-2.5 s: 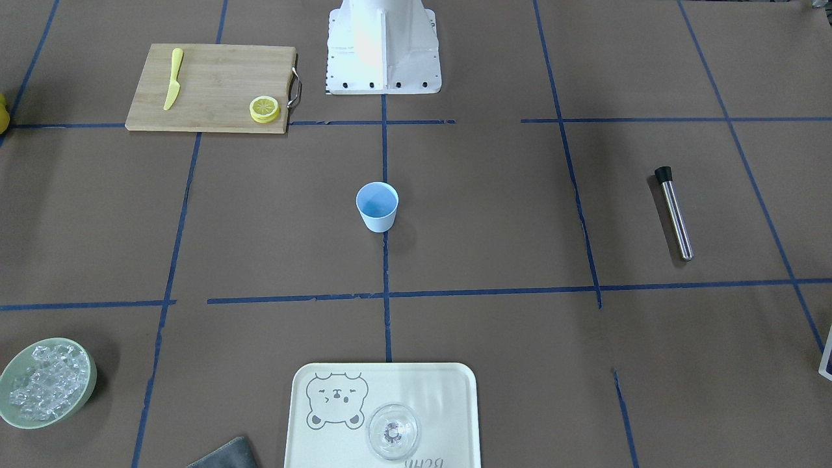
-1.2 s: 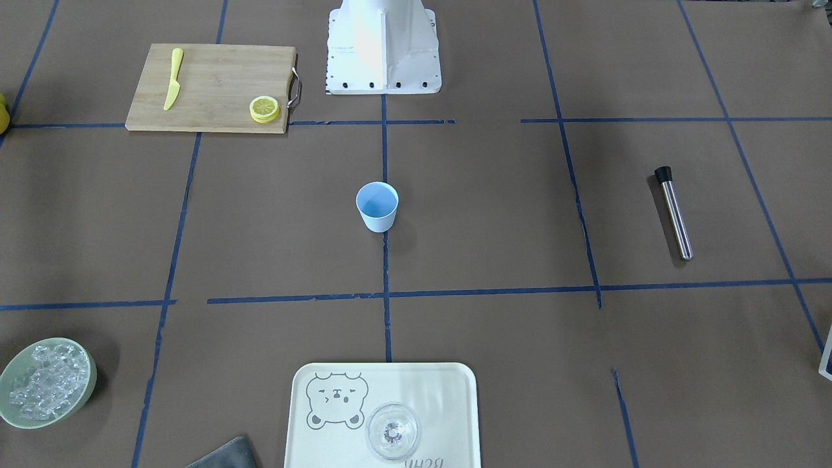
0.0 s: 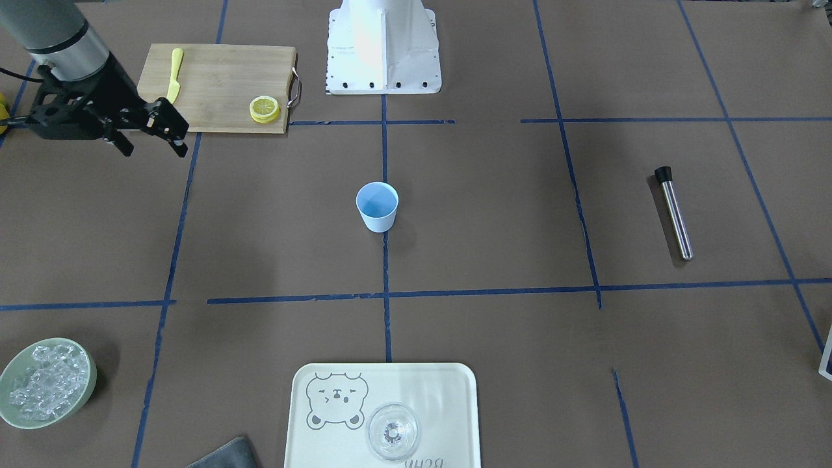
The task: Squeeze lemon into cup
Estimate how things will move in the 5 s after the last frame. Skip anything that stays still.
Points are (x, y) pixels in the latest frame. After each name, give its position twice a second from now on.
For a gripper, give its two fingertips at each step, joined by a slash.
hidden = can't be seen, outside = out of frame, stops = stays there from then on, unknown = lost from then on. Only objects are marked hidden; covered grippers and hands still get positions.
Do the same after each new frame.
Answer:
robot's right gripper: (189, 152)/(139, 151) (267, 109)/(223, 107) (284, 96)/(243, 95) (285, 110)/(246, 110) (278, 112)/(239, 111) (281, 110)/(242, 109) (282, 109)/(245, 108) (279, 111)/(250, 110) stops

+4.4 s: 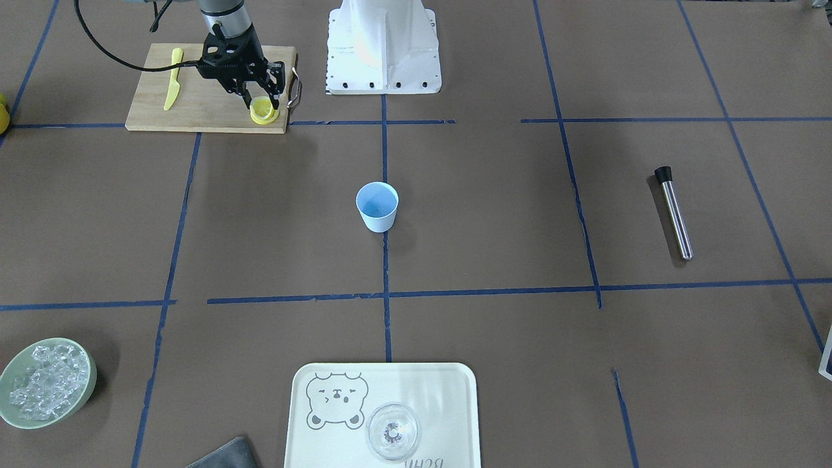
lemon slice: (261, 107) (262, 105) (263, 102) (286, 119) (331, 154) (376, 189) (378, 193) (381, 197) (380, 207) stops
robot's right gripper: (275, 108)/(252, 108) (274, 107)/(251, 107) (274, 100)/(250, 99) (305, 113)/(279, 111) (349, 154)/(322, 151) (392, 191)/(365, 189) (401, 202)/(374, 201) (396, 199)/(368, 196) (397, 198)/(364, 195) (397, 198)/(349, 193) (325, 218)/(271, 215)

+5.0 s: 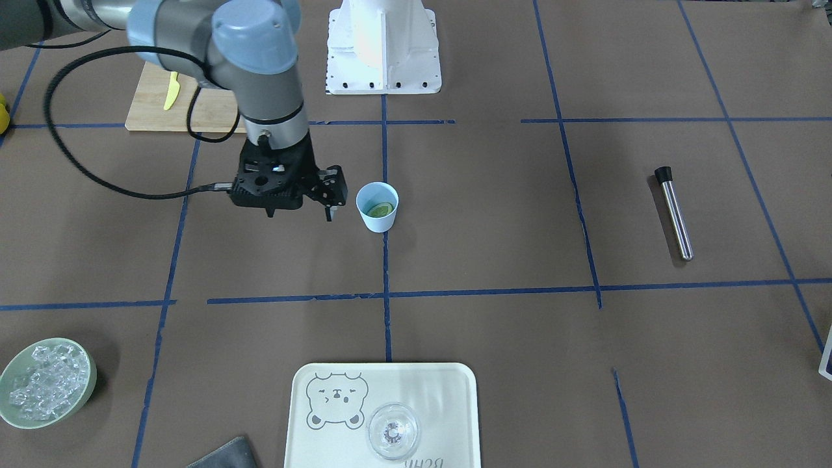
robot's left gripper: outside outside/(785, 189) (794, 204)/(740, 194) (759, 206)/(710, 197) (743, 217)/(697, 213) (723, 224)/(680, 223) (704, 225)/(662, 223) (700, 226)/(660, 224) (700, 227)/(662, 225) (691, 227)/(666, 226) (684, 228)/(671, 227)
robot's right gripper: (327, 218)/(273, 215) (194, 238)/(133, 242) (3, 239)/outside outside outside outside outside outside outside outside outside

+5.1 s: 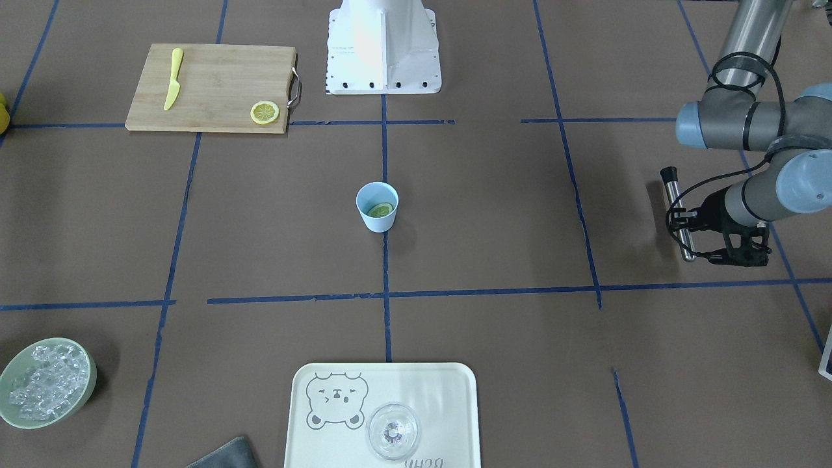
steel muddler with black tip: (677, 213) (705, 218) (732, 223) (694, 204) (611, 183) (517, 164) (455, 148) (433, 137) (410, 126) (398, 129) (390, 138)
robot's left gripper: (686, 228)/(673, 227) (716, 230)/(700, 229) (750, 240)/(729, 237) (729, 220)/(705, 215) (604, 198)/(582, 192) (506, 177)/(486, 172) (462, 155)/(442, 146) (430, 128)/(411, 120) (419, 125)/(401, 120) (401, 135)/(383, 130) (394, 142)/(377, 138)

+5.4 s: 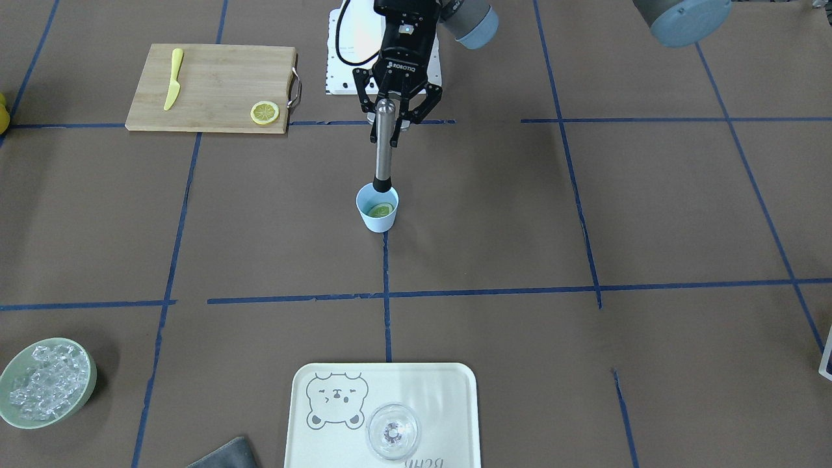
steel muddler with black tip: (383, 146) (381, 154) (379, 163) (376, 170) (373, 178) (375, 183) (376, 185) (369, 180) (382, 175) (396, 170) (436, 165)
robot's left gripper: (391, 147)/(374, 144) (387, 156)/(370, 152) (387, 165)/(370, 162) (383, 172)/(367, 168) (378, 180)/(362, 176) (381, 188)/(366, 184) (382, 190)/(367, 186) (373, 183)/(357, 178) (367, 159)/(350, 153) (385, 159)/(367, 152) (445, 178)/(428, 170)

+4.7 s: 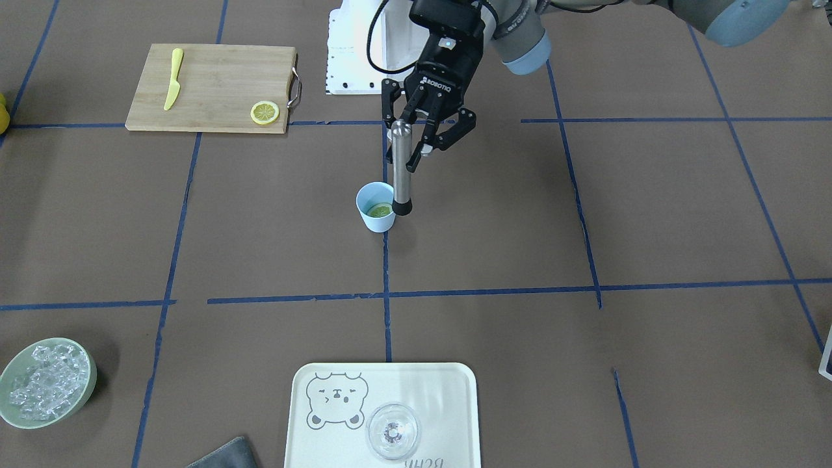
steel muddler with black tip: (402, 168) (462, 163) (514, 153) (562, 139) (605, 158) (640, 177) (654, 191) (652, 203) (648, 209) stops
robot's left gripper: (408, 172)/(390, 164) (469, 173)/(453, 165) (517, 162)/(500, 155) (565, 156)/(550, 150) (617, 170)/(600, 168) (652, 194)/(636, 195) (665, 203)/(650, 205) (662, 217)/(648, 218) (662, 220)/(645, 221) (683, 221)/(636, 225) (744, 234)/(690, 237)

